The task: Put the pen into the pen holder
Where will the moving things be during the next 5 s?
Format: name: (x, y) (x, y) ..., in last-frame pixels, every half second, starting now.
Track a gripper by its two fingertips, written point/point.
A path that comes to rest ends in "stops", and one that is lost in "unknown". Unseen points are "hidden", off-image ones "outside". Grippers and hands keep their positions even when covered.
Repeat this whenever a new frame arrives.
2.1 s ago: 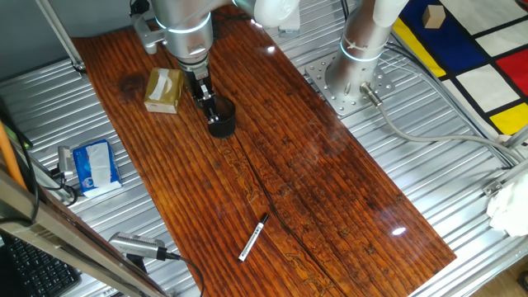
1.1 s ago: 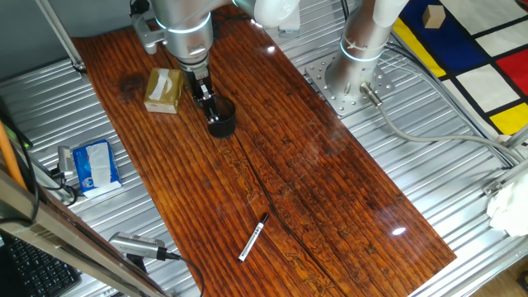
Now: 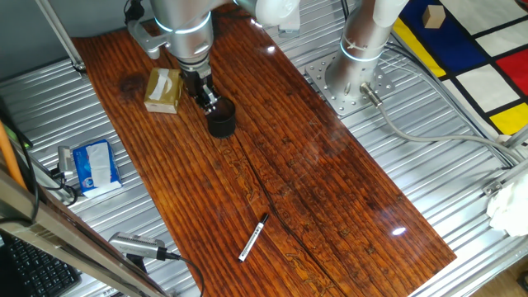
gripper: (207, 112)/(201, 105) (204, 108)/(204, 108) (205, 111)/(205, 111) (207, 124)/(207, 124) (207, 128)/(207, 128) (207, 128)/(207, 128) (207, 127)/(207, 127) (207, 128)/(207, 128) (207, 128)/(207, 128) (208, 128)/(208, 128) (223, 139)/(223, 139)

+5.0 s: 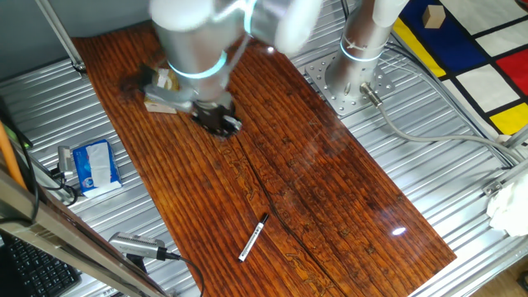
gripper: (221, 137)/(221, 137) (239, 162)/(239, 162) (254, 195)/(254, 195) (256, 205)/(256, 205) (258, 209)/(256, 208) (262, 214)/(256, 210) (264, 218)/(259, 214) (266, 220)/(260, 216) stops

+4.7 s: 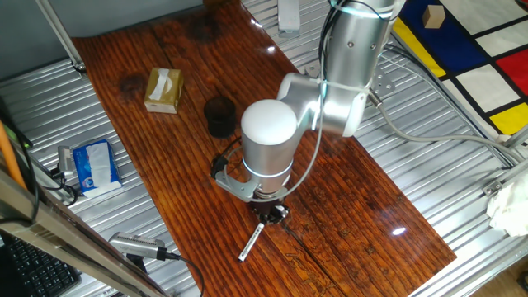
white marker pen with black cap: (254, 238) (254, 238) (253, 236) (250, 233) (244, 222) (237, 197) (229, 173) (223, 163) (220, 162) (221, 155) (223, 148)
gripper: (268, 221)/(262, 218) (268, 222)/(262, 218) (267, 221)/(262, 218) (262, 215)/(258, 213) (258, 206)/(253, 203) (249, 182)/(245, 180) (240, 148)/(236, 147) (231, 141)/(227, 140) (226, 140)/(221, 139) (228, 137)/(223, 136) (229, 126)/(224, 125)

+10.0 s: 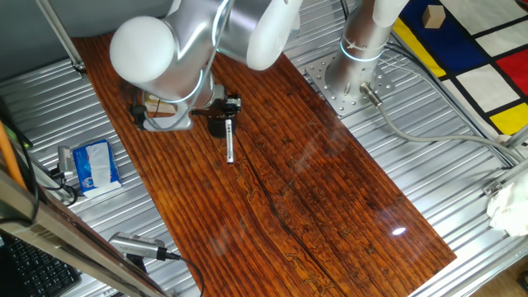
white marker pen with black cap: (229, 136) (229, 135) (230, 134) (229, 125) (229, 116) (228, 106) (225, 98) (222, 92) (220, 91) (214, 89) (213, 94)
gripper: (229, 113)/(224, 113) (229, 113)/(224, 113) (229, 112)/(224, 113) (230, 107)/(225, 108) (227, 96)/(222, 97) (222, 83)/(218, 85) (218, 75)/(213, 76) (215, 71)/(211, 73) (214, 68)/(209, 69) (208, 68)/(204, 70) (206, 74)/(201, 76)

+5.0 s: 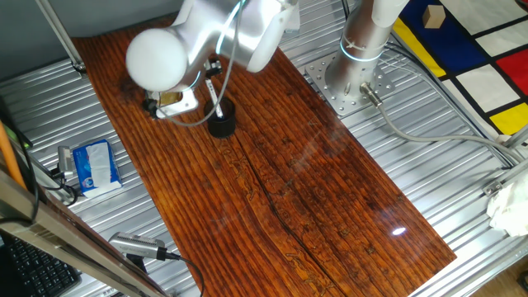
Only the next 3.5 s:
white marker pen with black cap: (213, 94) (212, 97) (211, 100) (219, 111) stops

